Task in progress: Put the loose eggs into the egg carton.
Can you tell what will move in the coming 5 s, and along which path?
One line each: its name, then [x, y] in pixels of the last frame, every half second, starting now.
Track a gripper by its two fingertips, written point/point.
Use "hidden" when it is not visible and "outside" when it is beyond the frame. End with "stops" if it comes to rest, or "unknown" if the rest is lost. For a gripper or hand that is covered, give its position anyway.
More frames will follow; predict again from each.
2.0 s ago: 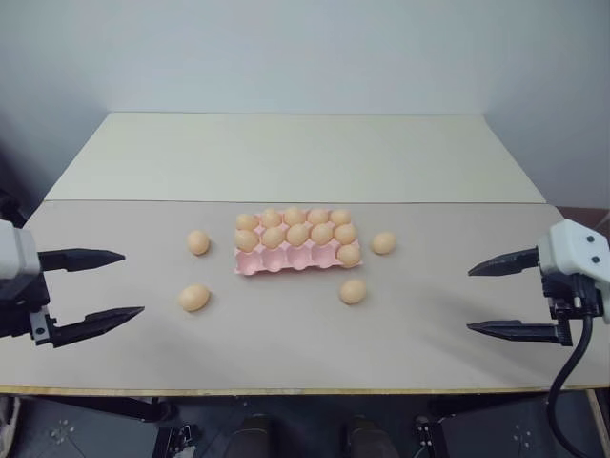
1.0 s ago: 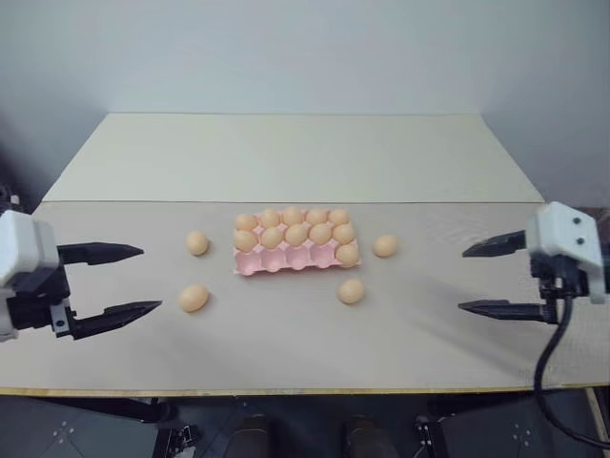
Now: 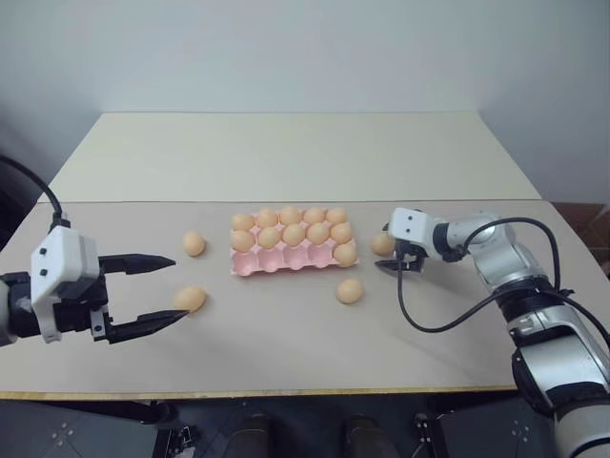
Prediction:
light brown egg: [384, 244] [382, 234] [356, 227] [321, 247] [318, 255] stops
light brown egg: [349, 291] [349, 291] [349, 291] [348, 291] [347, 291] [349, 291] [349, 291] [352, 291] [352, 291] [345, 282] [309, 243]
left gripper: [176, 263]/[190, 311] [170, 263]/[184, 310] [160, 264]/[175, 311] [155, 268]/[171, 314] [155, 267]/[170, 314] [152, 266]/[168, 313] [151, 266]/[166, 314] [158, 263]/[173, 311] [161, 266]/[175, 313] [159, 270]/[173, 317] [151, 281]/[165, 328]
right gripper: [383, 229]/[374, 263] [378, 222]/[372, 245] [348, 214]/[344, 234] [316, 226]/[311, 254] [347, 233]/[345, 275] [429, 261]/[432, 312] [439, 263]/[440, 315] [366, 265]/[360, 306] [351, 271]/[346, 306] [342, 269]/[338, 291] [306, 227]/[303, 253]

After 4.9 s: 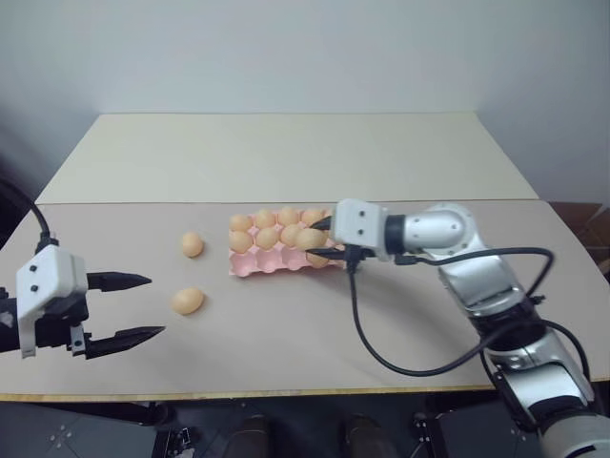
light brown egg: [312, 240] [298, 251] [295, 256] [296, 256] stops
light brown egg: [188, 302] [186, 302] [188, 301] [191, 300] [191, 300] [191, 300] [190, 300] [220, 258] [262, 240] [279, 257] [275, 258]
left gripper: [152, 281]/[166, 327] [149, 285]/[162, 332] [146, 288]/[160, 334] [143, 290]/[157, 337] [157, 292]/[173, 333] [183, 283]/[204, 312] [187, 285]/[207, 305] [216, 247]/[238, 265] [256, 231]/[277, 249] [268, 226]/[283, 255] [203, 248]/[218, 283]
right gripper: [309, 227]/[305, 251] [294, 225]/[293, 261] [324, 228]/[323, 272] [384, 248]/[384, 297] [407, 261]/[407, 311] [405, 261]/[401, 310] [407, 258]/[399, 305] [406, 251]/[396, 298] [401, 253]/[389, 304] [405, 253]/[391, 305] [407, 256]/[394, 308]

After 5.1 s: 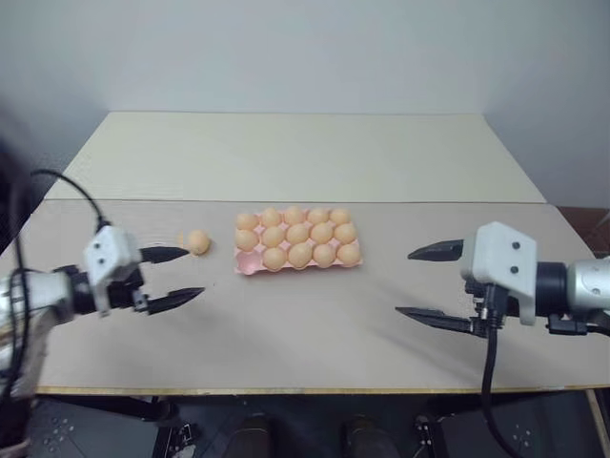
light brown egg: [198, 242] [200, 241] [200, 241] [200, 241] [200, 241] [201, 242] [208, 224] [253, 234] [251, 259] stops
left gripper: [190, 252]/[205, 288] [122, 263]/[149, 301] [120, 244]/[152, 276] [154, 227]/[194, 246] [173, 229]/[210, 242] [191, 234]/[212, 240] [204, 212]/[228, 222] [254, 219]/[273, 236] [230, 217]/[259, 244] [160, 241]/[187, 275] [125, 260]/[149, 302]
right gripper: [407, 257]/[395, 308] [400, 258]/[395, 309] [400, 258]/[395, 309] [403, 255]/[394, 305] [409, 260]/[399, 308] [414, 261]/[402, 309] [415, 259]/[401, 305] [416, 263]/[399, 309] [418, 265]/[402, 312] [424, 266]/[410, 313] [444, 266]/[436, 316]

